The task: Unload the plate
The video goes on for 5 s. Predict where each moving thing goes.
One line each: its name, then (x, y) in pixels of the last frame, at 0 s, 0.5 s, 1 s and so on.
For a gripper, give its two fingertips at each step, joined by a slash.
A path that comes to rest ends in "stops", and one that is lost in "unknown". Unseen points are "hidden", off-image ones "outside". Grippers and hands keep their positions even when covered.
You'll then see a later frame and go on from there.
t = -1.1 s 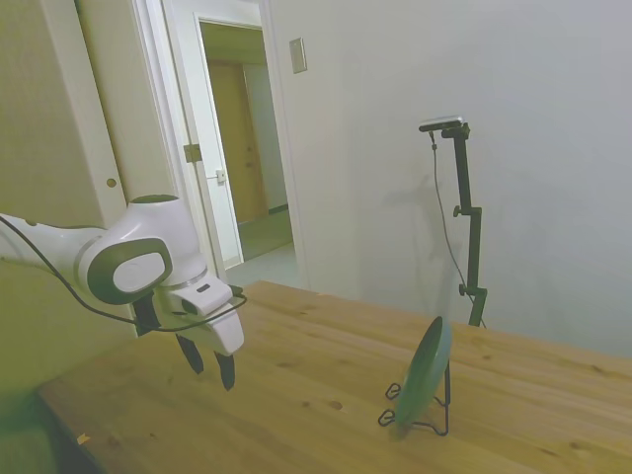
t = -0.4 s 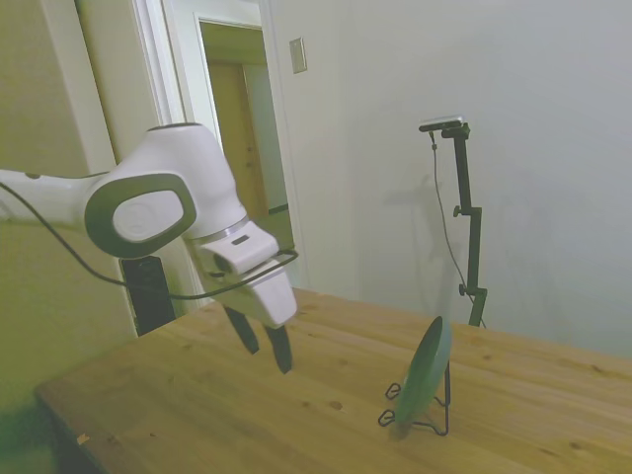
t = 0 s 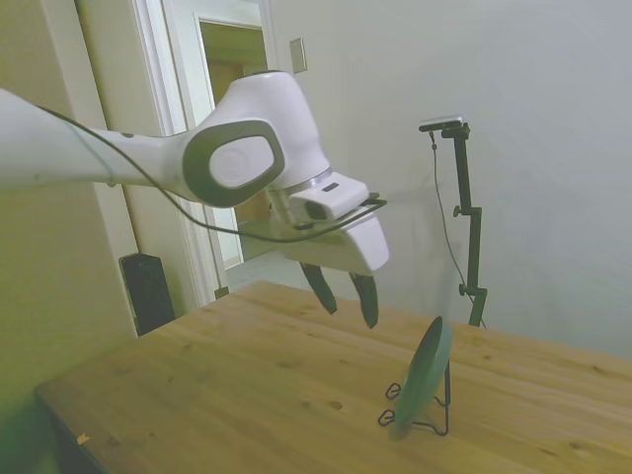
green plate: (424, 371) (424, 371) (424, 371) (424, 371) (423, 371) (421, 371) (420, 370) (410, 344) (364, 287) (332, 330) (340, 353)
gripper: (372, 323)/(335, 310) (404, 316)/(365, 311) (460, 325)/(416, 330) (472, 345)/(428, 343) (470, 349)/(425, 343) (463, 354)/(428, 348) (453, 351)/(435, 348) (445, 331)/(442, 331) (388, 272)/(388, 272) (362, 333)/(362, 333) (370, 362)/(370, 362)

